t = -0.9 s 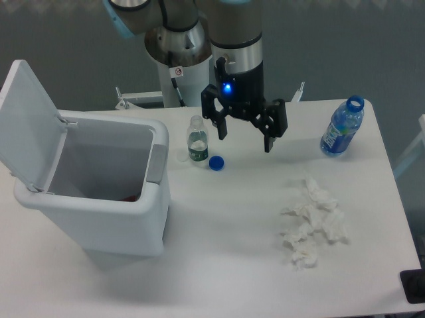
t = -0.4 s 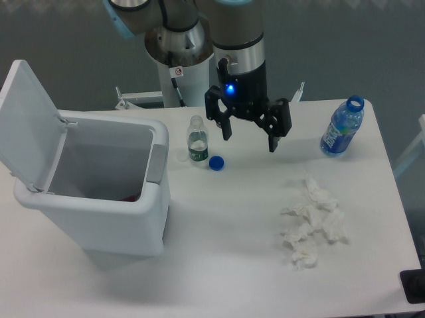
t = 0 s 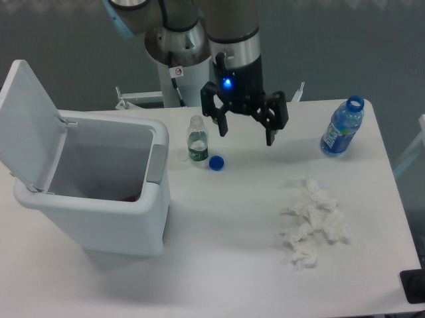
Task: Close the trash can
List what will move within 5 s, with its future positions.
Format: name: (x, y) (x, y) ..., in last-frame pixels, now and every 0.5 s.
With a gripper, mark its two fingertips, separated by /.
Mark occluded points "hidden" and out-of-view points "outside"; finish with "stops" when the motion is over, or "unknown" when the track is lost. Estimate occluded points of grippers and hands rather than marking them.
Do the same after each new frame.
white trash can lid: (29, 127) (29, 127) (29, 127) (29, 127) (29, 127) (29, 127) (29, 127) (29, 127) (31, 127) (41, 130) (51, 132)
gripper: (268, 142)/(225, 133) (250, 123)/(202, 121) (211, 101)/(159, 104) (167, 94)/(108, 94) (112, 85)/(50, 79) (61, 85)/outside (46, 91)/outside (48, 95)/outside (65, 93)/(6, 79) (77, 98)/(19, 87) (105, 97)/(49, 94)

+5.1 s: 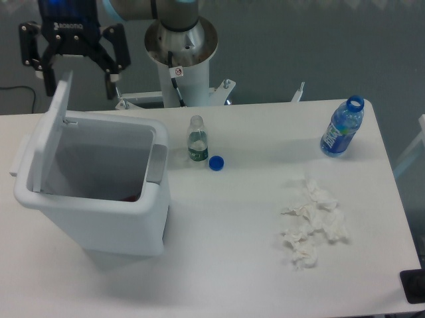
white trash can lid: (52, 133) (67, 138) (78, 145) (83, 151) (86, 154) (88, 156) (88, 157) stops
gripper: (108, 98)/(53, 95) (149, 101)/(94, 103) (159, 116)/(106, 118) (175, 134)/(123, 138) (191, 139)/(140, 143) (190, 143)/(141, 146) (191, 148)/(142, 151) (190, 152)/(142, 155) (189, 154)/(142, 156) stops

